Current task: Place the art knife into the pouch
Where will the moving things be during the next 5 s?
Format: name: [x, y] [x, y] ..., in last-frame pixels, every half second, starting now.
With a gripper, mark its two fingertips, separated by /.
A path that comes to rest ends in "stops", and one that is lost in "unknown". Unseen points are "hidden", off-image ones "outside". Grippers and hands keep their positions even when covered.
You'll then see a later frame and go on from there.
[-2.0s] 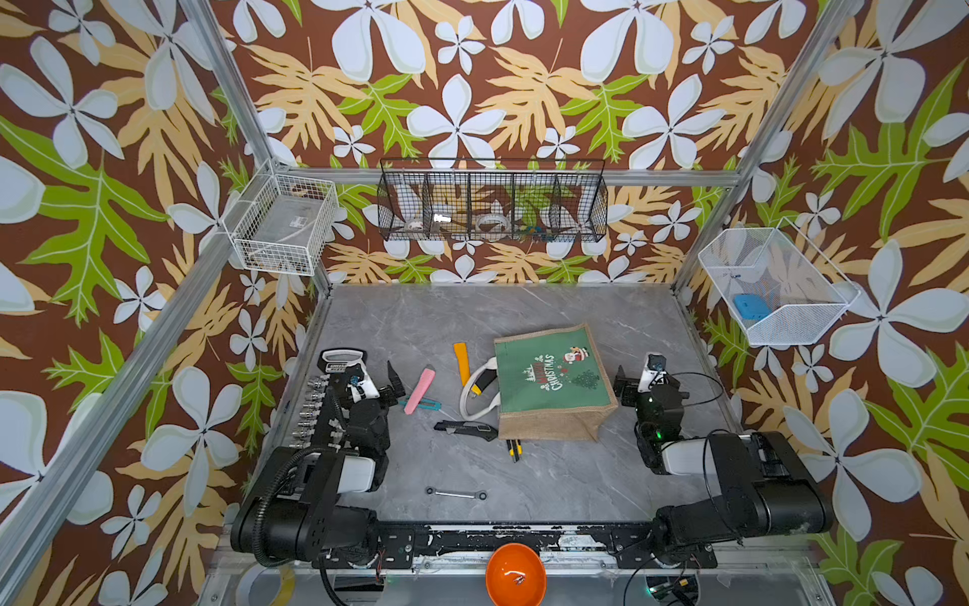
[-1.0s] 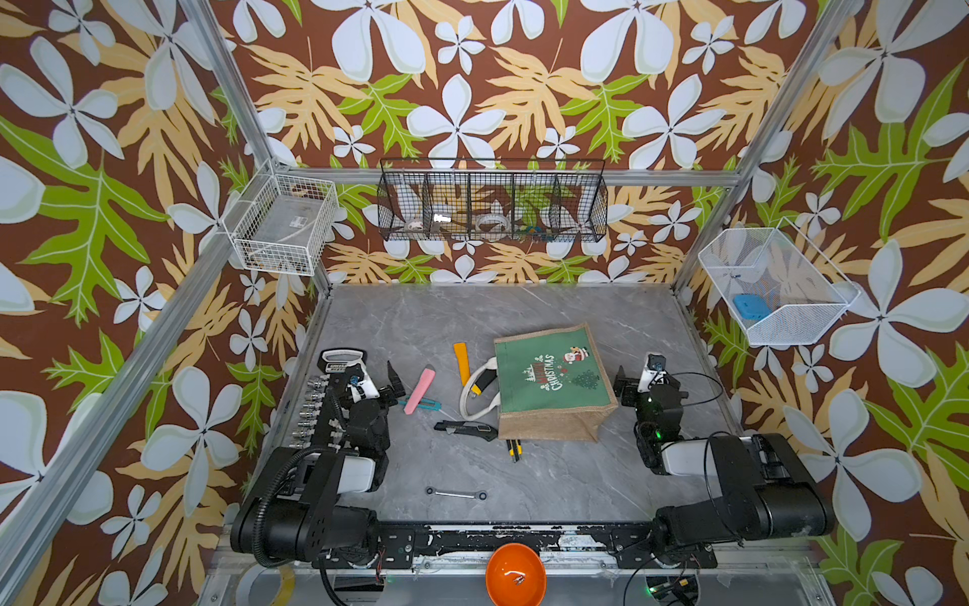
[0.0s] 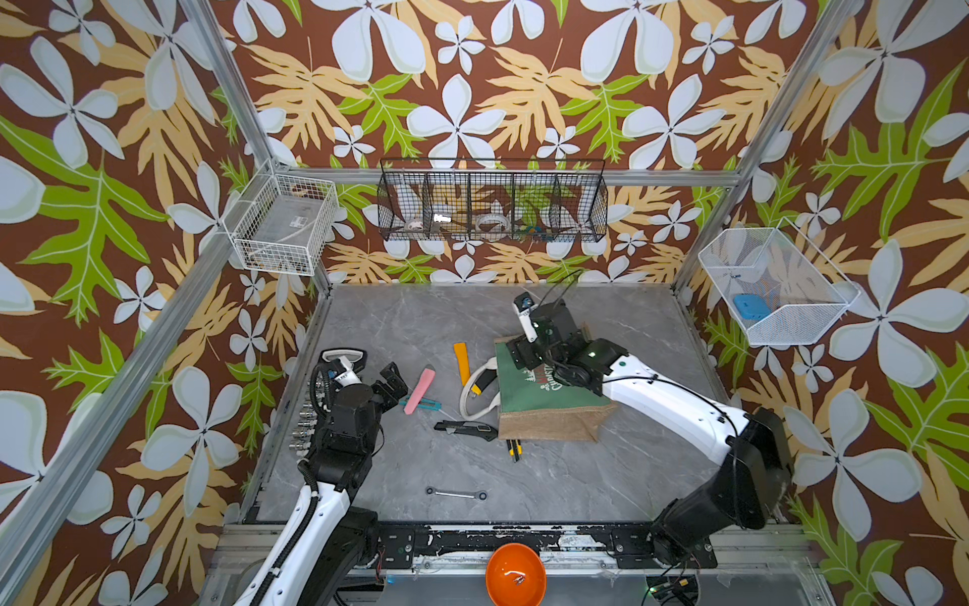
green and burlap tote pouch: [550, 385] [550, 385] [550, 385] [550, 382] [553, 382] [558, 382] [561, 373] [557, 369] [551, 367] stops
robot's left gripper: [360, 386]/[393, 365] [364, 415]/[395, 393] [367, 419]/[398, 397] [367, 422]/[397, 399] [367, 422]/[397, 399] [368, 411]/[399, 389] [393, 384]/[423, 366] [445, 357]/[475, 346] [467, 351]/[492, 339] [484, 355]/[506, 342] [499, 345]/[509, 339]
robot's right gripper: [511, 343]/[542, 325] [488, 379]/[507, 348] [484, 413]/[496, 378] [493, 414]/[499, 381] [498, 391]/[500, 386] [508, 362]/[509, 361] [520, 343]/[521, 342] [530, 341]/[532, 340] stops

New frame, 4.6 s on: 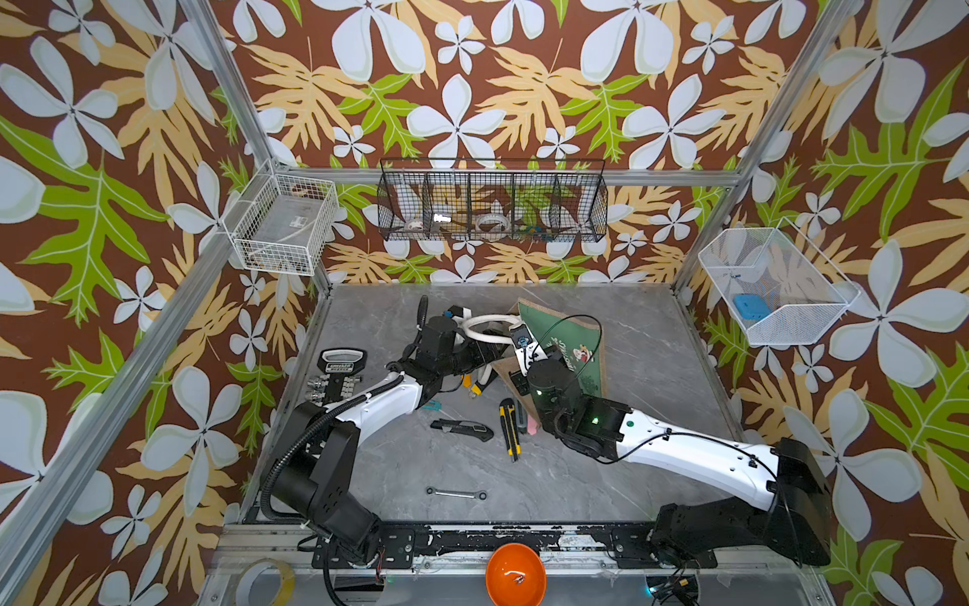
green and burlap tote pouch: [545, 364] [547, 360] [550, 356] [547, 352] [538, 347] [542, 347] [545, 349] [551, 349] [569, 347] [594, 346] [606, 347]
pink art knife: [531, 409] [532, 409] [533, 409] [533, 409] [533, 409] [533, 409] [533, 409] [535, 409] [551, 410] [580, 414] [581, 414]
robot's left gripper: [489, 352]/[510, 340] [501, 346]/[509, 341] [509, 327]/[510, 327] [523, 321]/[524, 320] [518, 322]/[520, 322] [524, 323]/[526, 323] [528, 326]/[530, 326] [527, 322]/[534, 321] [497, 314]/[528, 314] [456, 351]/[490, 352] [445, 374]/[480, 374]
robot's right gripper: [526, 341]/[527, 340] [532, 337]/[533, 336] [536, 334]/[538, 333] [560, 346]/[582, 344] [590, 339]/[615, 344] [569, 315]/[604, 315] [577, 334]/[605, 335] [588, 326]/[591, 326] [598, 306]/[599, 306] [616, 303]/[617, 303] [628, 294]/[630, 295]

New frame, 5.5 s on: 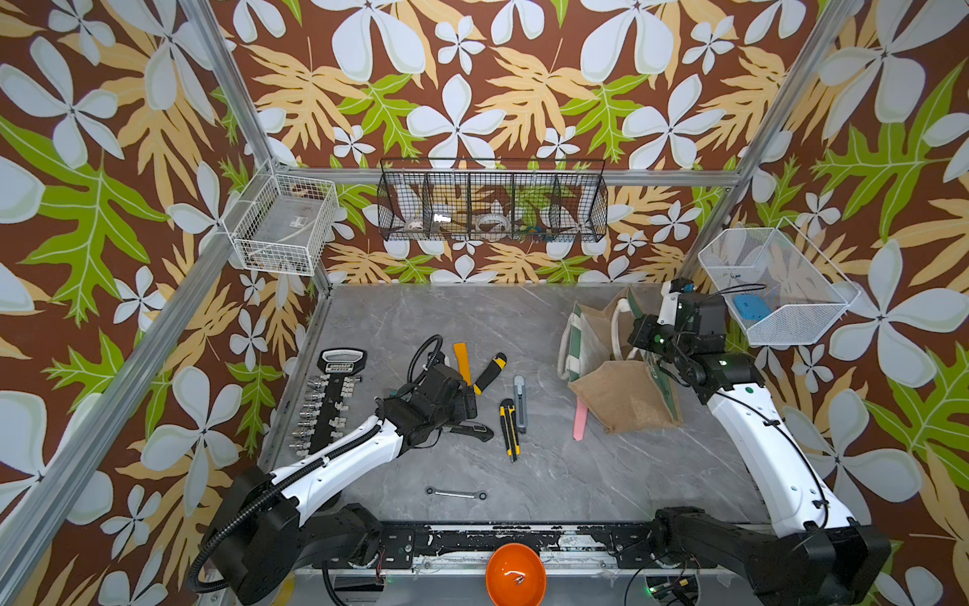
green and burlap tote pouch: [618, 362] [624, 373] stops
black utility knife: [462, 429] [462, 429] [462, 429] [462, 429] [462, 429] [462, 429] [465, 430] [468, 430] [478, 445] stops
robot's left gripper: [440, 400]/[474, 396] [443, 407]/[476, 401] [436, 413]/[470, 408] [432, 430]/[465, 424] [435, 424]/[468, 422] [450, 429]/[484, 440] [452, 417]/[484, 431] [457, 421]/[485, 434] [471, 419]/[488, 426] [475, 416]/[487, 420] [457, 426]/[484, 430]
robot's right gripper: [635, 322]/[636, 323] [642, 334]/[649, 337] [644, 340]/[665, 349] [643, 344]/[678, 357] [637, 347]/[674, 360] stops

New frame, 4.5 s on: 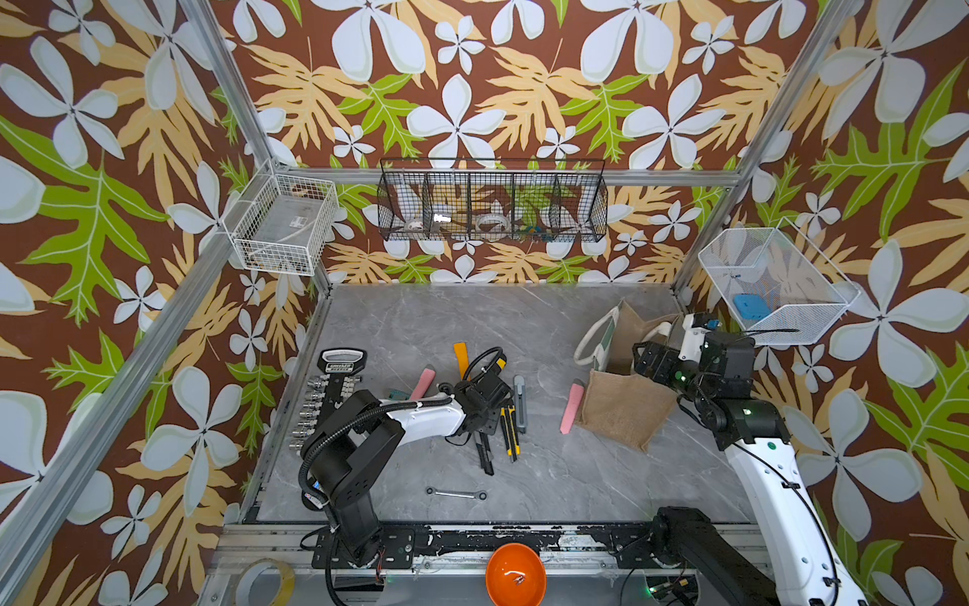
black utility knife: [481, 445] [480, 447] [479, 448] [482, 442] [505, 406] [559, 358] [605, 337] [618, 346] [628, 345] [631, 342] [624, 352]
robot's left gripper: [475, 416]/[487, 420] [457, 426]/[484, 430] [466, 432]/[483, 433] [470, 429]/[484, 430] [493, 379]/[507, 380] [555, 327]/[572, 330] [600, 302]/[617, 306] [617, 315]/[633, 320] [625, 315]/[642, 320] [629, 303]/[645, 309] [604, 311]/[639, 326]

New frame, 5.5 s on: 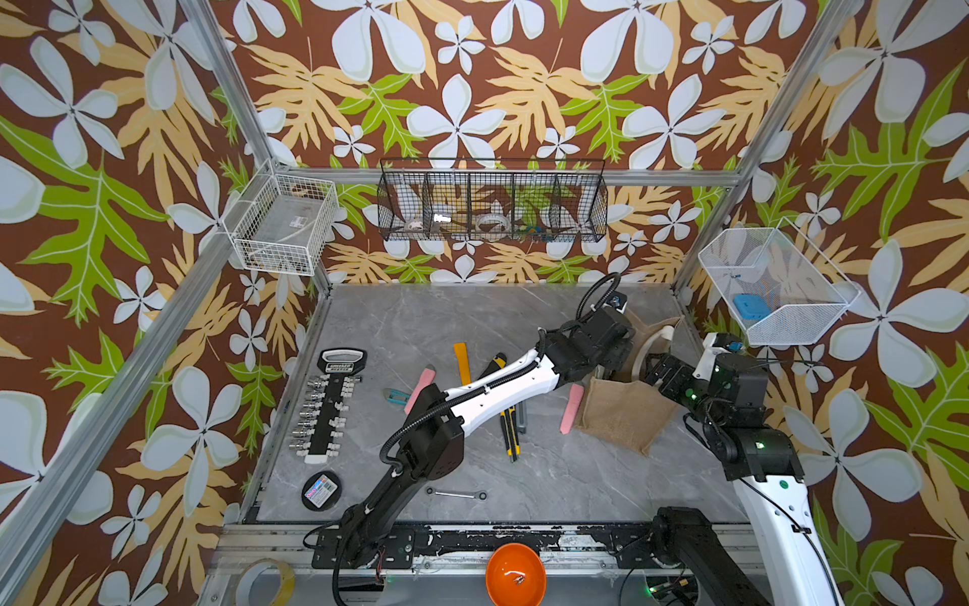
pink art knife: [571, 409] [570, 408] [569, 408] [569, 408] [569, 408] [569, 408] [569, 407] [563, 403] [562, 398] [559, 394] [557, 392]
robot's left gripper: [593, 328]/[626, 343] [579, 333]/[588, 337] [565, 327]/[573, 330] [558, 349]/[580, 357] [562, 385]/[582, 394] [565, 397]/[582, 404] [568, 395]/[584, 401] [559, 392]/[573, 397] [557, 385]/[572, 389] [563, 381]/[572, 384] [551, 382]/[565, 386]
robot's right gripper: [649, 356]/[685, 376] [647, 356]/[683, 375] [646, 354]/[682, 373] [659, 352]/[700, 371] [659, 364]/[701, 384] [660, 365]/[702, 384] [662, 364]/[704, 384] [661, 364]/[703, 383] [659, 365]/[701, 384] stops

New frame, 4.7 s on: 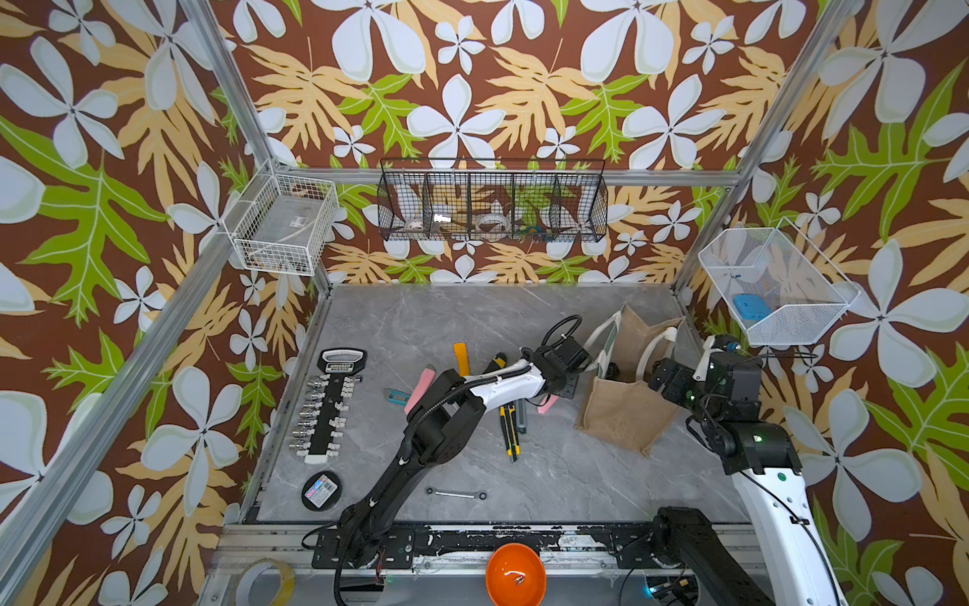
pink art knife: [557, 392] [556, 392] [556, 392] [552, 381] [548, 369] [553, 353] [589, 343] [625, 333] [638, 346] [634, 362] hidden
robot's left gripper: [557, 381]/[566, 384] [550, 381]/[566, 387] [555, 378]/[567, 383] [540, 370]/[552, 375] [542, 360]/[555, 364] [550, 331]/[564, 335] [587, 306]/[603, 311] [634, 313]/[649, 320] [649, 328]/[663, 335] [636, 342]/[656, 352] [610, 327]/[643, 343]

